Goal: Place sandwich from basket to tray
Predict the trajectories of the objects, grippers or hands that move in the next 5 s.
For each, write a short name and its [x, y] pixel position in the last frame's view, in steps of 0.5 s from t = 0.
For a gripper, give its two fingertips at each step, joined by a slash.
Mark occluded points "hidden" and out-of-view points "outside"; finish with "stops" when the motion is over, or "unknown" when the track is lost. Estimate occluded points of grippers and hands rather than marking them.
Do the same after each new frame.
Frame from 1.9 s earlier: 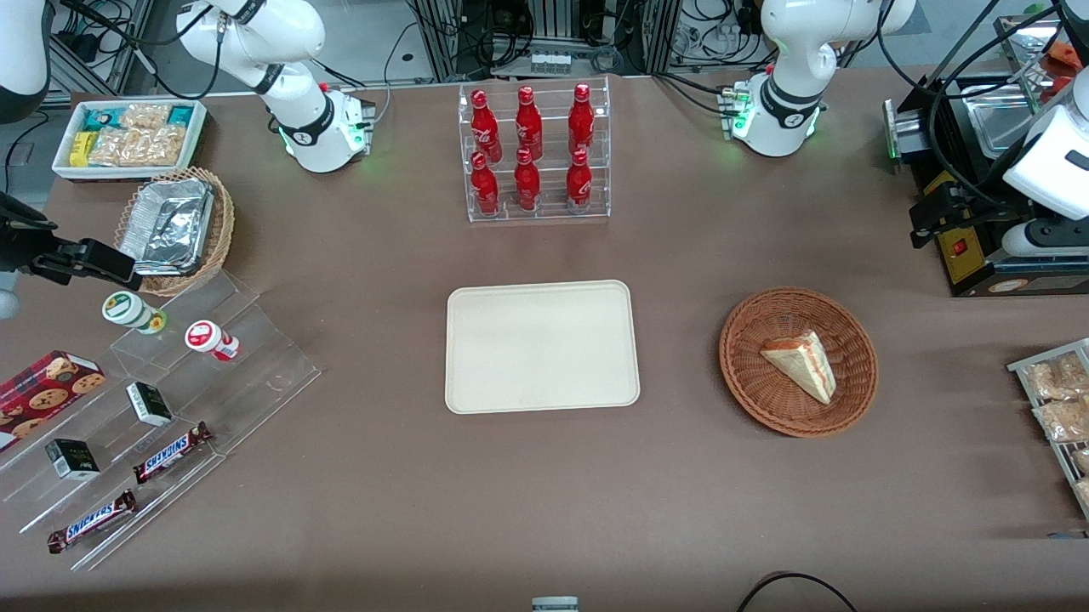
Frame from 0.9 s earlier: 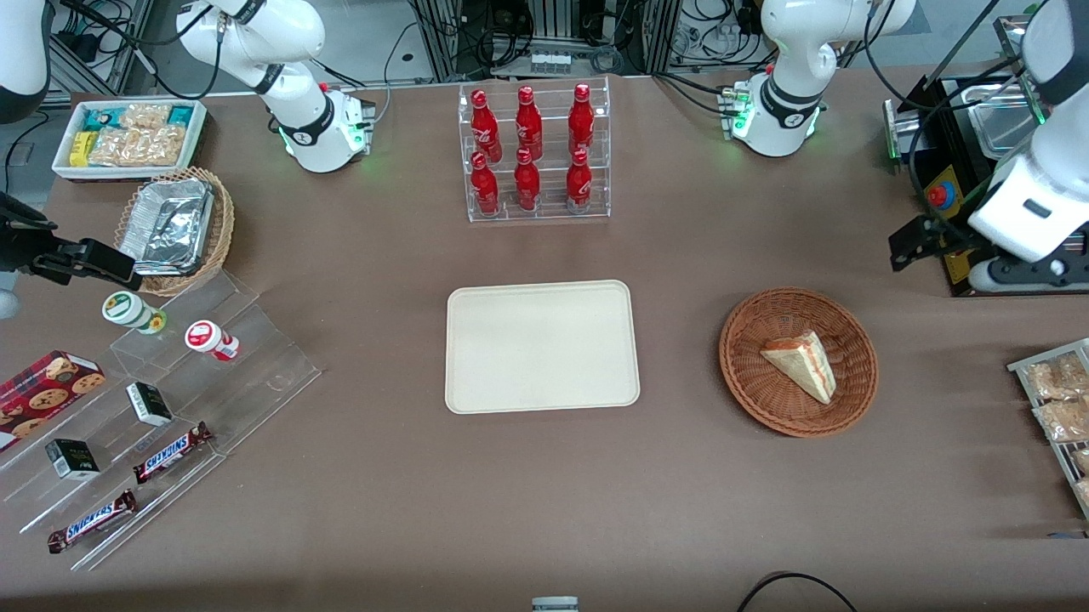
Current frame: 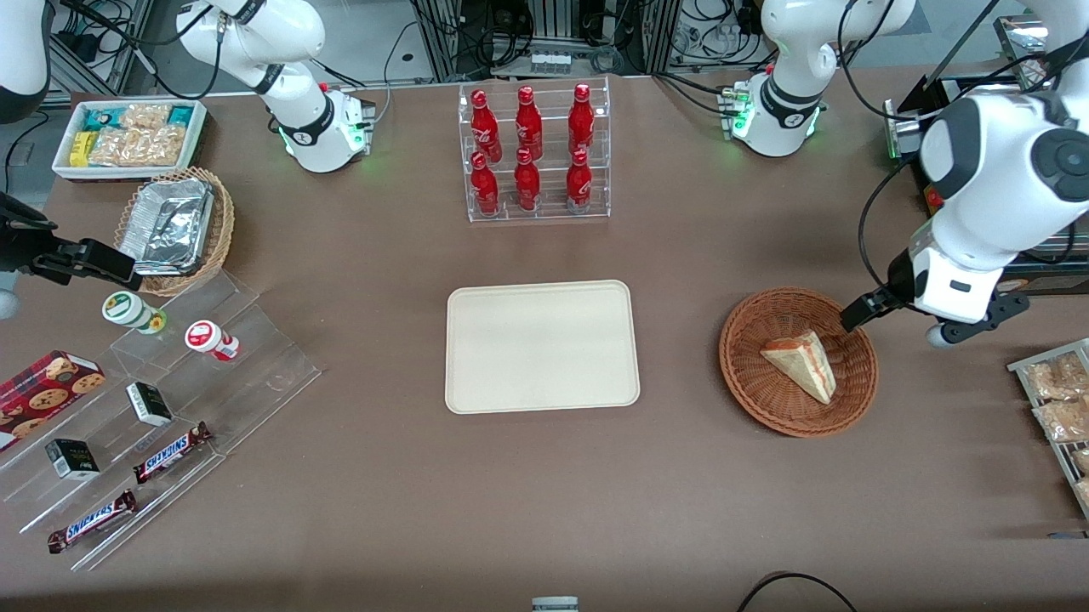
wrapped triangular sandwich: [803, 364] [803, 364] [803, 364] [803, 364] [803, 364] [803, 364] [803, 364] [789, 359] [763, 353] [679, 347] [596, 341]
gripper: [847, 327]/[893, 304] [825, 340]/[860, 312] [809, 347]/[843, 319] [799, 355]/[831, 327] [796, 361]/[827, 333] [791, 366]/[821, 338] [795, 360]/[809, 348] [811, 350]/[820, 343] [761, 335]/[768, 332] [661, 315]/[669, 314] [582, 310]/[590, 310]

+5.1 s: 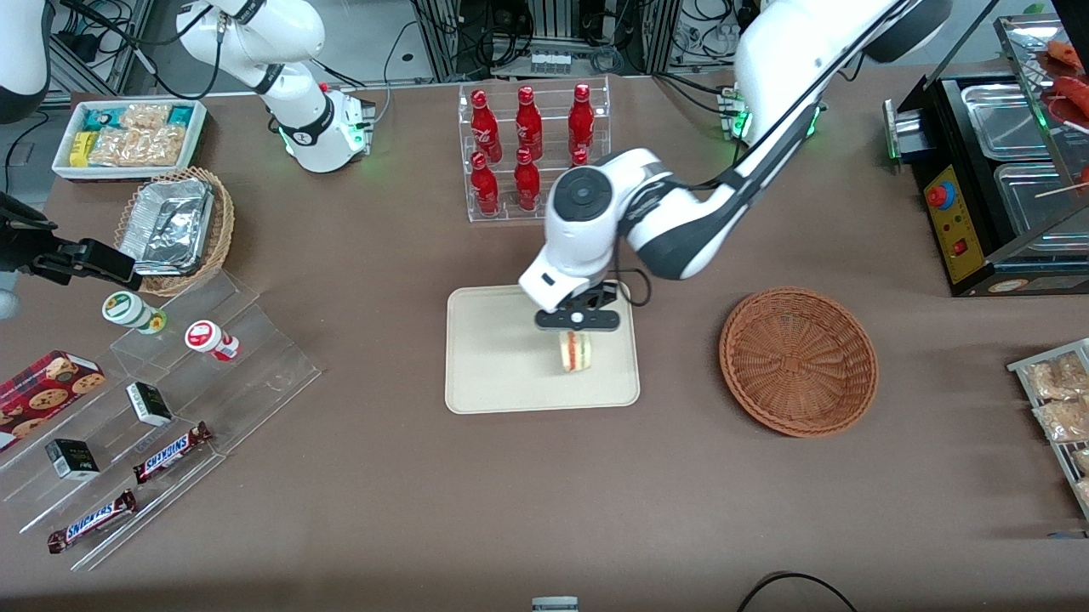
wrapped triangular sandwich: [575, 340] [545, 343] [534, 345] stops
gripper: [570, 312]/[577, 312] [542, 319]/[549, 320] [531, 327]/[538, 327] [526, 328]/[545, 328] [510, 330]/[555, 331] [520, 331]/[571, 327] [605, 339]/[661, 322] [696, 338]/[757, 320] [753, 314]/[819, 299] [858, 290]/[928, 284] [905, 249]/[978, 246]

